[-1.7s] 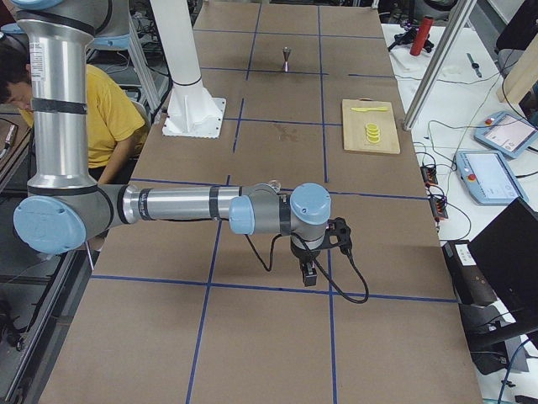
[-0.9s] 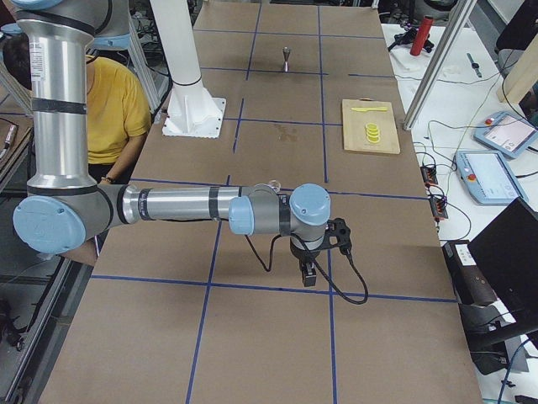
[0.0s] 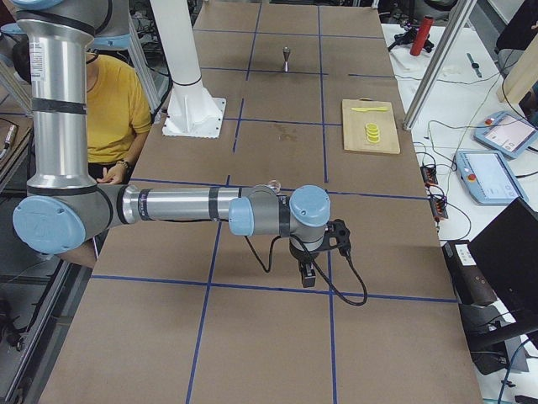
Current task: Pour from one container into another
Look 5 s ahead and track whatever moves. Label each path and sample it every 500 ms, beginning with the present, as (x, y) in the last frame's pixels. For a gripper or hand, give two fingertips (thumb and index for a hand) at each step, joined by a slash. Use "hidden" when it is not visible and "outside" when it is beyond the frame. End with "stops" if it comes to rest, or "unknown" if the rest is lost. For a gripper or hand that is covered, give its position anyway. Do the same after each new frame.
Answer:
human hand on the left: outside outside (108, 146)/(114, 154) outside outside outside outside (101, 157)/(107, 162) outside (87, 171)/(91, 177) (87, 172)/(91, 178)
human hand on the right: (104, 170)/(97, 180) (99, 158)/(92, 165) (94, 149)/(88, 154) (91, 148)/(85, 153) (87, 148)/(82, 153) (88, 153)/(84, 159) (91, 161)/(88, 170) (94, 169)/(92, 180) (93, 173)/(90, 182) stops
robot's left gripper: outside/(291, 4) outside/(292, 4) (296, 3)/(293, 7) (299, 23)/(295, 27) (293, 38)/(290, 41) (278, 38)/(276, 42) (269, 49)/(267, 53) (269, 51)/(269, 55) (271, 54)/(271, 59) (273, 58)/(272, 65) (275, 60)/(273, 67)

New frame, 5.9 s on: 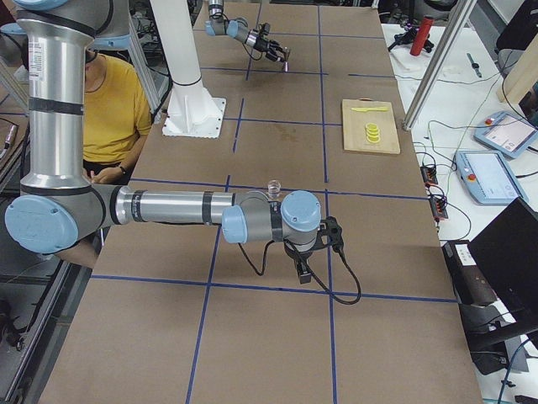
metal jigger: (287, 59) (287, 59) (287, 59) (287, 59) (287, 59) (287, 58) (287, 56) (287, 54) (291, 49) (295, 48) (300, 48)
robot's left gripper: (281, 57)/(279, 65) (283, 59)/(282, 67) (285, 59)/(284, 66) (285, 59)/(285, 67) (286, 60)/(285, 67) (286, 60)/(285, 67) (286, 63)/(286, 65) (287, 60)/(286, 62) (290, 54)/(289, 56) (295, 59)/(294, 61) (298, 58)/(297, 60)
robot's right gripper: (294, 247)/(302, 275) (294, 247)/(302, 275) (294, 247)/(302, 275) (295, 247)/(302, 275) (295, 247)/(302, 275) (295, 246)/(303, 275) (295, 246)/(303, 275) (296, 245)/(303, 273) (299, 240)/(307, 269) (309, 217)/(316, 244) (310, 185)/(314, 209)

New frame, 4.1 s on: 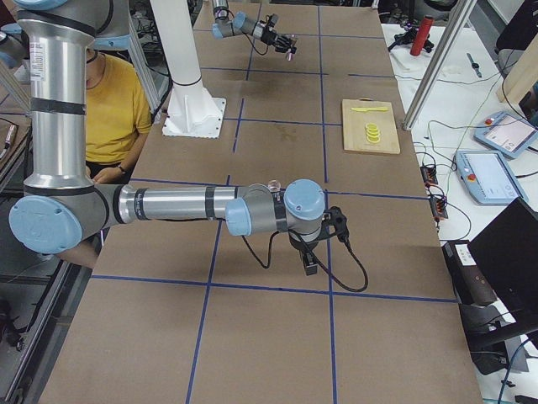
metal jigger: (292, 48) (296, 48) (300, 48) (303, 48) stops
human hand on the left: (88, 173)/(92, 180) outside outside outside outside (91, 175)/(87, 183) (91, 179)/(88, 187) (91, 182)/(88, 191) stops
robot's left gripper: (291, 54)/(290, 56) (295, 59)/(294, 61) (299, 57)/(298, 59) (304, 53)/(303, 55) stops
robot's right gripper: (300, 239)/(308, 267) (310, 213)/(318, 239) (308, 182)/(311, 206) (289, 165)/(289, 187) (279, 164)/(276, 183) (272, 162)/(267, 180) (271, 167)/(263, 183) (268, 170)/(259, 185) (268, 175)/(259, 189) (270, 178)/(261, 192) (271, 178)/(262, 193)

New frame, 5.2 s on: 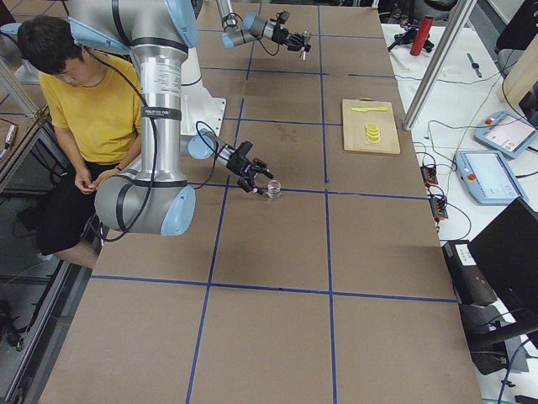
metal jigger: (305, 45) (305, 45) (305, 45) (305, 45) (305, 44) (305, 44) (304, 44) (304, 44) (304, 44) (303, 50) (301, 58)
small clear glass: (274, 189) (274, 189) (274, 189) (274, 189) (274, 189) (274, 189) (275, 187) (280, 176) (285, 165) (288, 147) (291, 129)
human hand on the left: (90, 185)/(89, 192) (87, 185)/(85, 192) (86, 184)/(83, 191) (93, 180)/(91, 187) (102, 173)/(102, 180) (112, 166)/(113, 173) (120, 161)/(122, 168) (119, 161)/(121, 168) stops
human hand on the right: (94, 182)/(92, 189) (92, 183)/(89, 190) (92, 184)/(88, 190) (96, 183)/(94, 189) (97, 183)/(95, 190) (98, 184)/(95, 190) (98, 183)/(96, 189) (97, 178)/(98, 184) (95, 173)/(99, 179) outside outside
robot's right gripper: (272, 179)/(263, 193) (272, 182)/(263, 196) (274, 185)/(265, 199) (276, 185)/(267, 199) (278, 185)/(269, 198) (278, 187)/(271, 198) (278, 189)/(273, 197) (283, 181)/(278, 188) (288, 166)/(284, 173) (294, 145)/(291, 152) (296, 127)/(293, 135)

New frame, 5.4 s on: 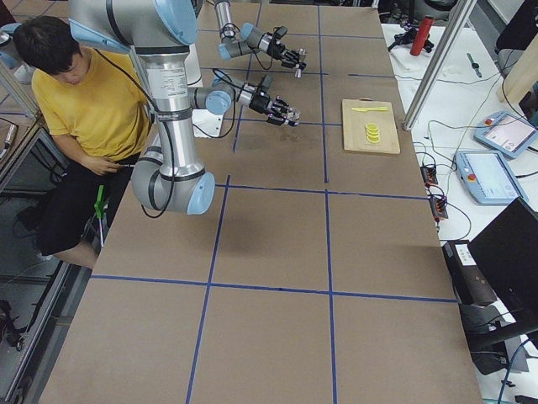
metal jigger: (300, 63) (291, 72) (282, 80) (274, 88) (274, 90) (274, 92) (275, 95) (277, 98) (279, 101) stops
small clear glass: (293, 116) (289, 105) (285, 93) (282, 82) (281, 82) (280, 81) (280, 82) (279, 84) stops
human hand on the left: (117, 164)/(117, 170) (119, 164)/(118, 170) (121, 164)/(120, 169) (123, 163)/(121, 169) (122, 158)/(121, 163) (121, 152)/(122, 158) (120, 150)/(122, 155) stops
robot's left gripper: (301, 70)/(299, 72) (289, 85)/(287, 87) (277, 92)/(274, 93) (275, 96)/(271, 97) (275, 100)/(271, 101) (273, 100)/(269, 101) (276, 105)/(272, 106) (278, 109)/(274, 109) (280, 111)/(275, 112) stops
robot's right gripper: (296, 117)/(294, 124) (295, 104)/(294, 111) (290, 91)/(290, 98) (283, 83)/(284, 89) (282, 81)/(283, 86) (281, 81)/(283, 86) (280, 81)/(282, 85) (279, 83)/(281, 87) (279, 87)/(281, 90) stops

